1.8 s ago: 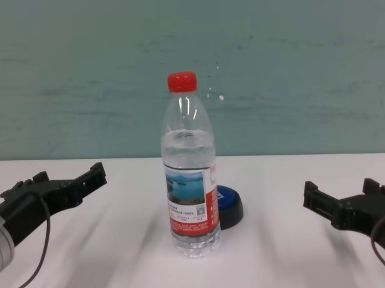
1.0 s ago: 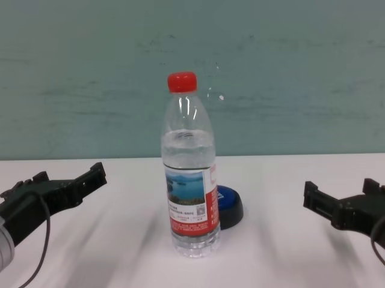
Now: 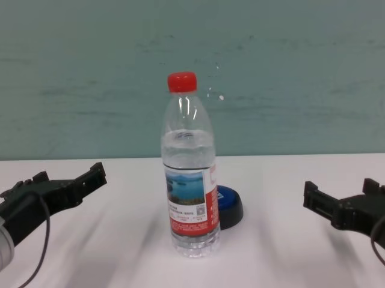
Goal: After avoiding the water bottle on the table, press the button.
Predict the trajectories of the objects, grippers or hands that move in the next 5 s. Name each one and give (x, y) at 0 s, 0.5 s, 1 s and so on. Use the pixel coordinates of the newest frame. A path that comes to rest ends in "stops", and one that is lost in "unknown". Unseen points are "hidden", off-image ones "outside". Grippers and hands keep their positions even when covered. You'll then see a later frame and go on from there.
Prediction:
robot's left gripper: (66, 173) (56, 170) (36, 173) (35, 173) (59, 168) (76, 169) (92, 169) (103, 166) (105, 167) stops

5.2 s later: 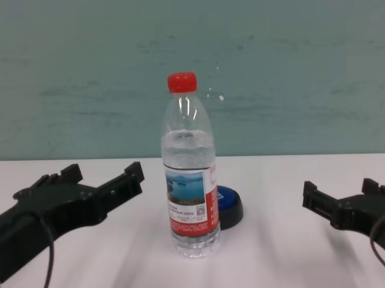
robot's left gripper: (100, 166) (88, 167) (81, 163) (69, 157) (69, 153) (68, 150) (79, 144) (88, 139) (94, 135) (96, 133) (99, 128)

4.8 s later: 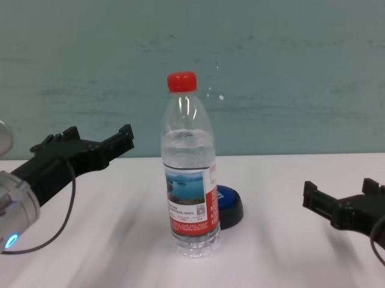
robot's left gripper: (97, 129) (99, 125) (109, 129) (115, 129) (120, 129) (125, 130) (124, 130) (117, 130) (105, 130) (84, 132) (68, 135)

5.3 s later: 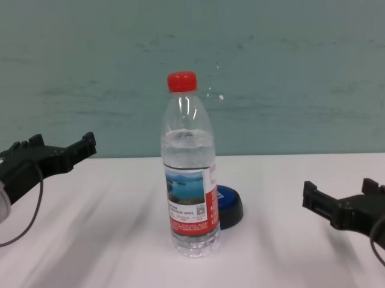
robot's left gripper: (61, 137) (47, 140) (32, 142) (20, 144) (14, 151) (12, 155) (18, 159) (33, 165) (54, 165) (73, 171) (88, 180)

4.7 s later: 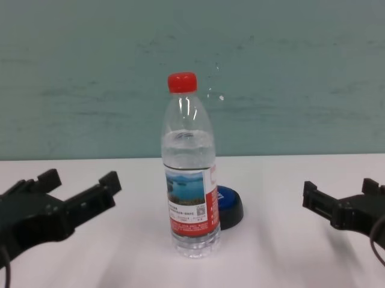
robot's left gripper: (80, 174) (92, 182) stops
robot's right gripper: (341, 190) (341, 190) (340, 190) (337, 181) (332, 166) (333, 154) (331, 146) (314, 141) (295, 135) (283, 136) (276, 142)

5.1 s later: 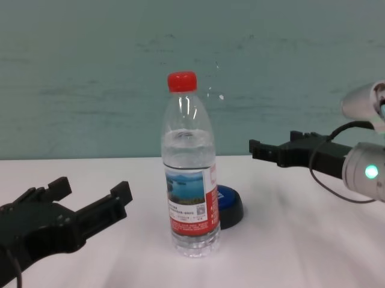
robot's right gripper: (275, 143) (268, 148) (263, 150) (256, 153) (244, 154) (235, 158) (233, 169) (228, 178) (231, 165) (241, 150) (259, 144)

